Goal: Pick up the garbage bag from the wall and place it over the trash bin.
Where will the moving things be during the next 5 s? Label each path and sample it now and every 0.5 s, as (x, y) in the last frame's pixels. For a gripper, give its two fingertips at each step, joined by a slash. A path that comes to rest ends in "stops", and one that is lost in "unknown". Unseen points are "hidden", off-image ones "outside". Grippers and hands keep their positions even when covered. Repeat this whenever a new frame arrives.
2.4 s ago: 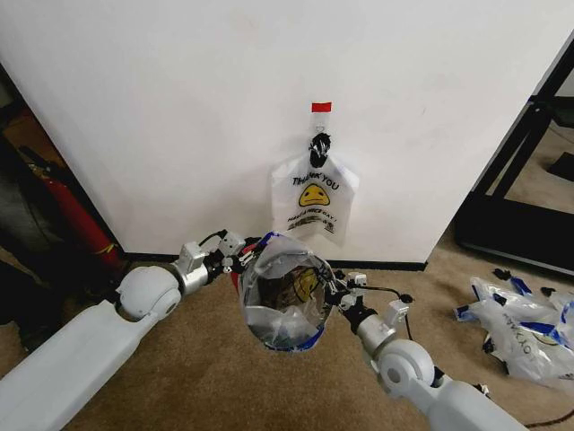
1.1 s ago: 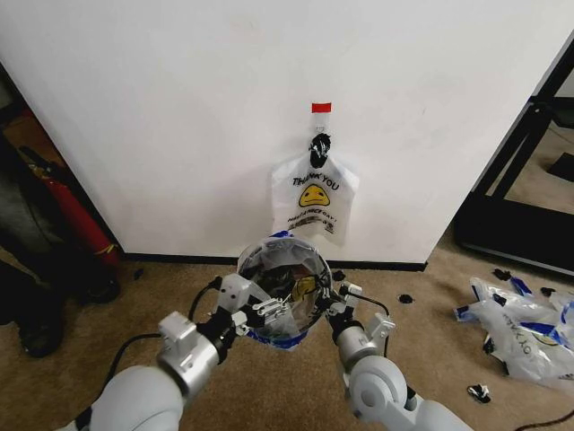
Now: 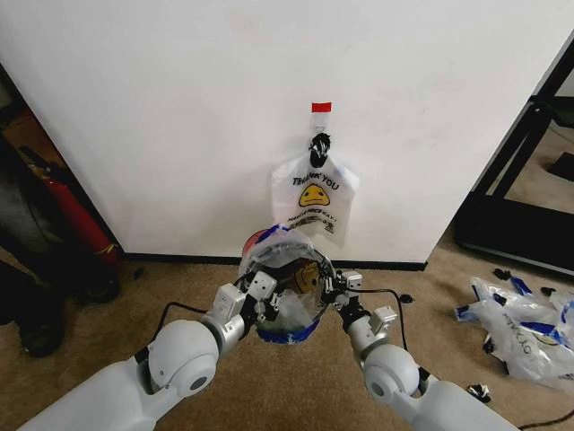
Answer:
robot's left gripper: (284, 286)/(284, 286) (287, 294)/(287, 294) (274, 283)/(278, 286) (282, 270)/(303, 286) (294, 290)/(305, 298) (295, 293)/(295, 294) (300, 295)/(300, 296) (290, 283)/(290, 283) (295, 280)/(295, 280) (294, 276)/(294, 276) (279, 273)/(279, 273)

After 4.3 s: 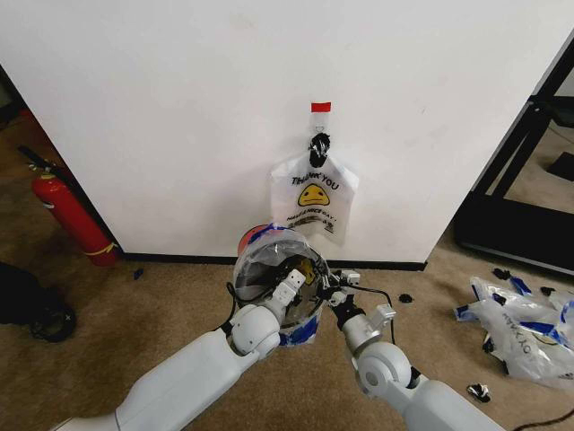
translucent plastic bag with blue handles: (281, 285) (282, 285) (278, 289) (275, 293) (268, 296) (273, 284) (279, 282) (283, 280) (282, 273) (282, 271) (283, 267)
red trash bin: (281, 278) (282, 280) (278, 283) (273, 286) (260, 290) (273, 278) (279, 277) (283, 275) (283, 266) (283, 265) (283, 261)
robot's left gripper: (299, 280)/(299, 280) (282, 273)/(282, 273) (279, 271)/(279, 272) (282, 271)/(283, 271) (277, 274)/(277, 274) (309, 294)/(309, 294) (286, 279)/(291, 282) (221, 300)/(248, 303) (240, 316)/(272, 315) (252, 316)/(268, 316) (255, 319)/(255, 319)
robot's right gripper: (313, 260)/(313, 260) (316, 261)/(316, 261) (308, 265)/(308, 265) (304, 267)/(304, 267) (311, 264)/(310, 264) (305, 266)/(305, 266) (312, 267)/(312, 267) (318, 267)/(318, 267) (317, 262)/(317, 262) (317, 261)/(317, 260) (318, 257)/(317, 257)

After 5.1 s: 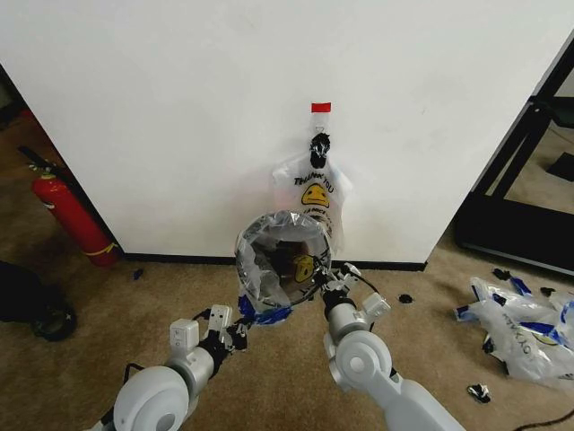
translucent plastic bag with blue handles: (283, 266) (278, 267) (279, 269) (280, 272) (282, 275) (280, 272) (278, 270) (275, 270) (274, 272) (277, 274) (282, 283)
red trash bin: (283, 260) (277, 266) (280, 268) (282, 269) (284, 271) (282, 269) (280, 267) (277, 269) (277, 270) (279, 273) (283, 281)
robot's left gripper: (252, 319)/(252, 319) (232, 303)/(232, 303) (208, 323)/(219, 325) (206, 321)/(234, 327) (213, 315)/(244, 329) (201, 323)/(230, 343) (237, 338)/(251, 347) (261, 337)/(261, 338) (256, 324)/(256, 324) (257, 350)/(257, 350) (191, 299)/(205, 309)
robot's right gripper: (317, 257)/(317, 256) (312, 264)/(312, 264) (313, 270)/(313, 270) (314, 273)/(314, 273) (317, 271)/(317, 271) (319, 271)/(319, 271) (314, 265)/(314, 264) (312, 266)/(311, 266) (310, 269)/(310, 269) (314, 264)/(314, 264) (316, 272)/(316, 272)

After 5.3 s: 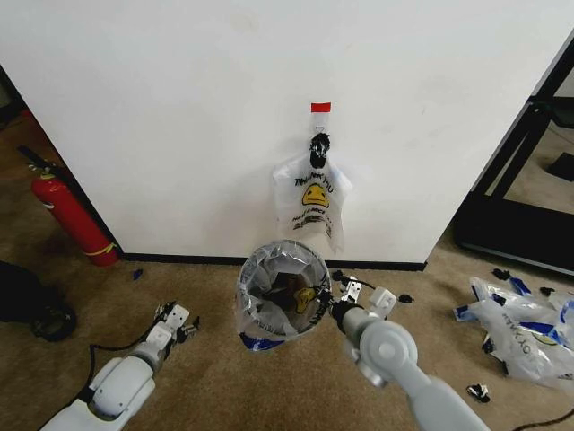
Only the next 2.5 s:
translucent plastic bag with blue handles: (283, 294) (295, 306) (295, 303) (300, 299) stops
red trash bin: (284, 290) (297, 303) stops
robot's left gripper: (173, 306)/(196, 320) (176, 313)/(203, 328) (176, 315)/(203, 331) (176, 300)/(205, 315) (183, 275)/(217, 283) (170, 236)/(211, 236)
robot's right gripper: (316, 287)/(316, 287) (330, 300)/(330, 300) (330, 304)/(326, 301) (350, 297)/(328, 287) (380, 271)/(347, 267) (459, 247)/(409, 249)

